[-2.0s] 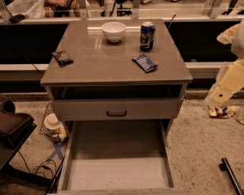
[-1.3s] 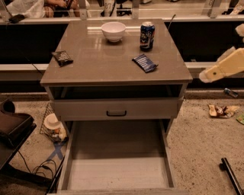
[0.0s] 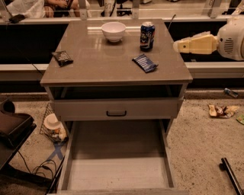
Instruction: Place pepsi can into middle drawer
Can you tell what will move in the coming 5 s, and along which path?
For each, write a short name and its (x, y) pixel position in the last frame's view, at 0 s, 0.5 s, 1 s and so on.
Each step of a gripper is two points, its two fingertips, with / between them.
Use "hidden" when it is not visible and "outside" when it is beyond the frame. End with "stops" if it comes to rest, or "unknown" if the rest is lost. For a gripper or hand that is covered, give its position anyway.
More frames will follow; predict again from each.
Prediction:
robot gripper: (175, 47)/(175, 45) (158, 51)/(158, 49) (141, 55)/(142, 53) (128, 57)/(129, 54) (125, 54)/(126, 52) (126, 50)/(127, 48) (134, 41)/(135, 38) (136, 38)/(137, 36) (139, 37)/(146, 32) (141, 36)/(153, 29) (141, 35)/(153, 29)

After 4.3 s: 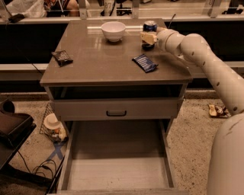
blue pepsi can: (149, 35) (149, 35) (150, 34) (151, 33) (152, 31) (149, 41) (162, 64) (168, 86) (161, 97) (151, 112) (138, 127)
robot gripper: (141, 36)/(153, 29) (141, 36)/(153, 29) (142, 35)/(155, 28) (143, 34)/(157, 27) (144, 32)/(159, 25) (140, 43)/(157, 34) (150, 67)/(171, 57) (157, 90)/(178, 79) (151, 101)/(171, 90) (142, 116)/(159, 105) (131, 133)/(143, 119)

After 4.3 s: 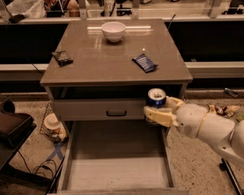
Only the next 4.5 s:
blue pepsi can: (155, 107) (142, 122) (130, 137) (121, 147) (114, 147) (104, 147) (94, 149) (85, 152) (83, 153) (83, 153)
robot gripper: (145, 111)/(164, 100) (134, 127)/(149, 114) (124, 144)/(133, 128) (116, 155)/(123, 137) (110, 155)/(116, 137) (100, 155)/(106, 138) (90, 157)/(95, 140) (82, 159)/(86, 143) (80, 160)/(85, 144) (79, 161)/(84, 144)

